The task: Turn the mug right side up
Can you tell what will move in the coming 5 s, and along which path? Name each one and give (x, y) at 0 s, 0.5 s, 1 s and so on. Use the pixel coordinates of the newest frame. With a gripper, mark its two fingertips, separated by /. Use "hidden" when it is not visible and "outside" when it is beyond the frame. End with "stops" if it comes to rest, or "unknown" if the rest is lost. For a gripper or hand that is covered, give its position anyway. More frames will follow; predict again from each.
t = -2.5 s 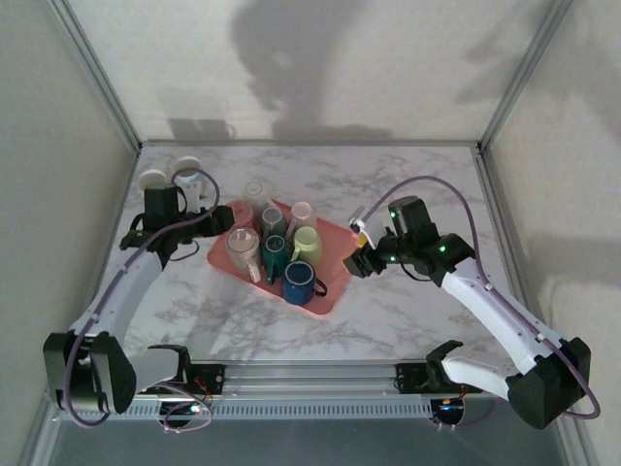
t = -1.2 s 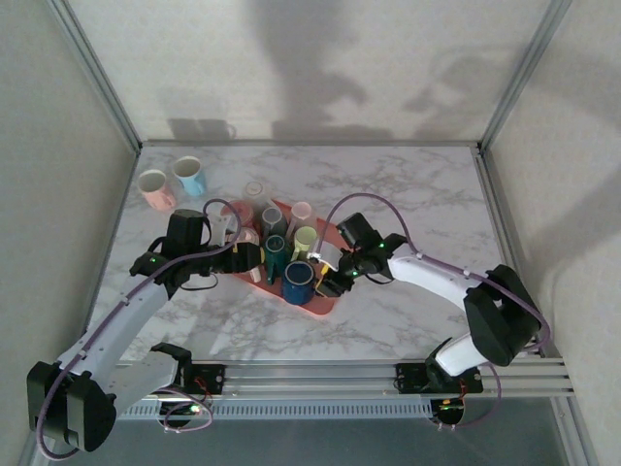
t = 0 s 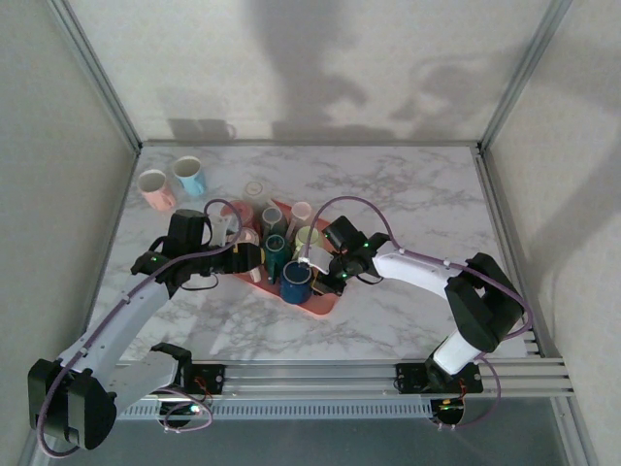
dark blue mug: (297, 283) (296, 281) (296, 261) (299, 215) (302, 174) (308, 154) (306, 153) (305, 152) (304, 150) (302, 147) (298, 150)
robot's left gripper: (248, 257)/(263, 255) (250, 251)/(264, 249) (250, 237)/(263, 237) (252, 221)/(263, 221) (259, 206)/(265, 203) (283, 200)/(283, 193) (297, 190)/(297, 184) (302, 181)/(302, 176) (303, 174)/(303, 172) (302, 173)/(302, 171) (298, 175)/(299, 174)
robot's right gripper: (316, 286)/(317, 283) (318, 287)/(319, 285) (319, 276)/(320, 273) (319, 234)/(321, 233) (315, 192)/(316, 192) (317, 176)/(318, 177) (317, 174)/(318, 175) (312, 176)/(312, 177) (311, 173)/(312, 174) (310, 171)/(313, 176) (326, 185)/(333, 186)

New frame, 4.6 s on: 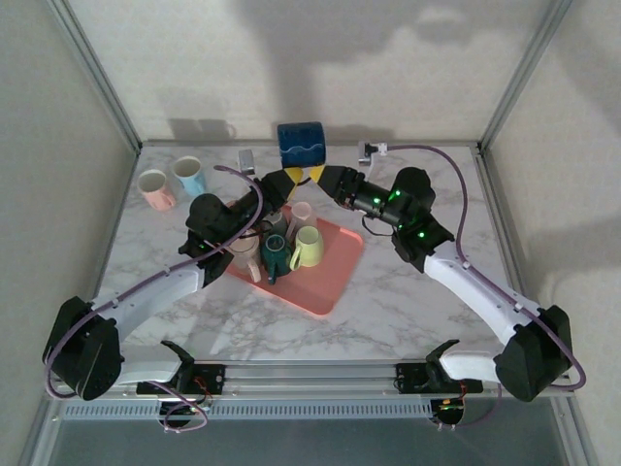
dark blue mug: (302, 147) (297, 151) (273, 153) (243, 154) (223, 152) hidden hidden hidden hidden (228, 166) (228, 166)
robot's left gripper: (301, 172)/(301, 171) (297, 175)/(298, 174) (276, 175)/(278, 174) (230, 171)/(234, 169) (221, 167)/(225, 166) (223, 165)/(227, 164) (228, 171)/(232, 170) (229, 176)/(233, 175) (224, 174)/(238, 171) (215, 162)/(232, 158) (210, 197)/(228, 189)
robot's right gripper: (311, 173)/(315, 177) (328, 189)/(337, 190) (337, 207)/(350, 205) (335, 211)/(349, 209) (334, 212)/(348, 211) (335, 214)/(349, 212) (332, 216)/(346, 214) (331, 215)/(345, 213) (331, 213)/(345, 211) (339, 215)/(354, 212) (349, 229)/(365, 228)

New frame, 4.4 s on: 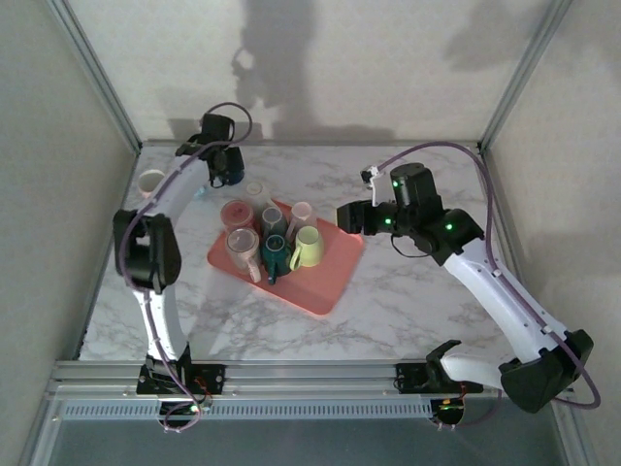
pale yellow mug: (308, 247) (308, 247) (308, 247) (308, 247) (307, 247) (306, 247) (312, 246) (318, 246) stops
robot's left gripper: (218, 165)/(235, 161) (209, 188)/(227, 181) (211, 226)/(229, 218) (217, 236)/(235, 229) (221, 237)/(239, 231) (222, 237)/(240, 231) (221, 236)/(239, 230) (225, 236)/(241, 229) (227, 226)/(242, 218) (227, 233)/(242, 225) (226, 232)/(241, 224)
robot's right gripper: (337, 215)/(352, 212) (348, 226)/(364, 224) (331, 245)/(351, 247) (303, 256)/(326, 263) (291, 248)/(312, 261) (291, 244)/(312, 255) (302, 249)/(322, 256) (318, 250)/(333, 252) (321, 252)/(331, 252) (325, 253)/(332, 253) (327, 252)/(331, 252)

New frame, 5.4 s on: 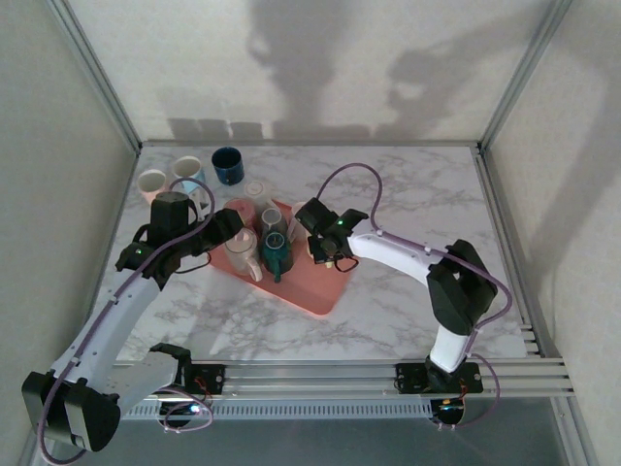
pale yellow mug: (322, 244) (323, 227) (328, 209) (329, 199) (326, 188) (322, 178) (323, 177) (325, 177) (327, 175) (328, 173) (319, 170)
robot's left gripper: (228, 227)/(240, 219) (236, 219)/(246, 211) (246, 213)/(255, 205) (276, 218)/(281, 210) (298, 218)/(301, 208) (310, 213)/(311, 203) (312, 204)/(312, 195) (324, 204)/(323, 198) (325, 199)/(324, 196) (326, 197)/(326, 195) (322, 192)/(323, 190)
robot's right gripper: (325, 251)/(329, 250) (329, 236)/(333, 236) (335, 222)/(338, 222) (335, 211)/(337, 212) (329, 194)/(331, 196) (328, 192)/(329, 194) (330, 190)/(331, 192) (330, 194)/(331, 196) (331, 192)/(332, 194) (330, 193)/(336, 202) (348, 205)/(362, 209)

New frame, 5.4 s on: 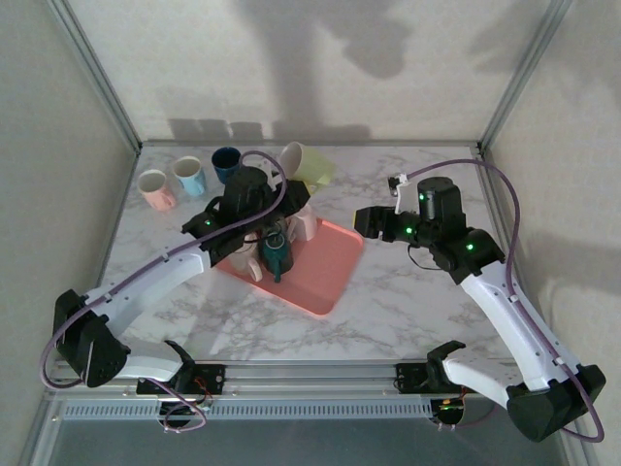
pale yellow mug: (307, 167) (233, 167) hidden hidden hidden hidden hidden hidden hidden hidden hidden
robot's left gripper: (304, 189)/(307, 188) (239, 190)/(243, 188) (184, 211)/(188, 209) (169, 231)/(172, 229) (167, 233)/(170, 231) (167, 235)/(171, 232) (161, 232)/(175, 222) (196, 225)/(208, 216) (219, 232)/(231, 225) stops
robot's right gripper: (354, 217)/(371, 217) (352, 216)/(370, 215) (349, 215)/(365, 214) (348, 215)/(365, 215) (347, 216)/(364, 216) (345, 216)/(361, 216) (348, 216)/(366, 216) (315, 249)/(334, 247) (287, 260)/(309, 259) (271, 265)/(293, 264) (273, 263)/(292, 262)

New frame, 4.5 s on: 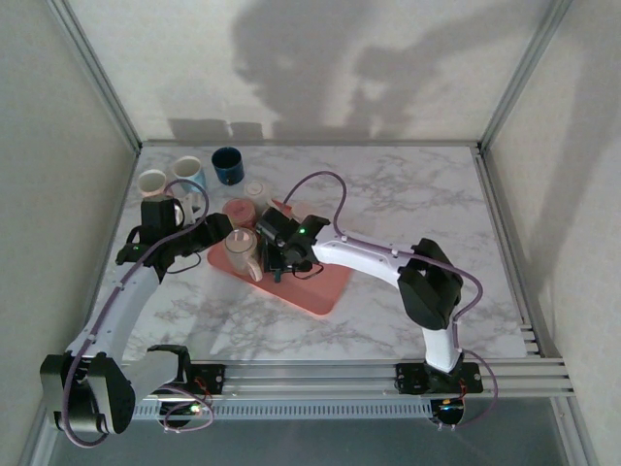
dark green mug: (277, 255) (279, 255) (281, 255) (283, 254) (284, 254) (289, 246) (302, 228) (315, 210) (322, 189) (326, 166) (327, 151)
robot's left gripper: (219, 230)/(231, 224) (219, 229)/(231, 222) (220, 229)/(231, 221) (219, 229)/(231, 221) (219, 230)/(230, 223) (218, 229)/(229, 221) (224, 227)/(234, 219) (243, 215)/(251, 207) (282, 206)/(287, 200) (298, 195)/(302, 189) (307, 189)/(307, 183)
robot's right gripper: (271, 265)/(293, 264) (273, 263)/(291, 262) (286, 268)/(295, 266) (284, 265)/(294, 262) (288, 267)/(294, 265) (292, 266)/(297, 264) (299, 259)/(304, 258) (314, 237)/(319, 236) (331, 202)/(335, 202) (327, 188)/(330, 189) (325, 172)/(327, 174)

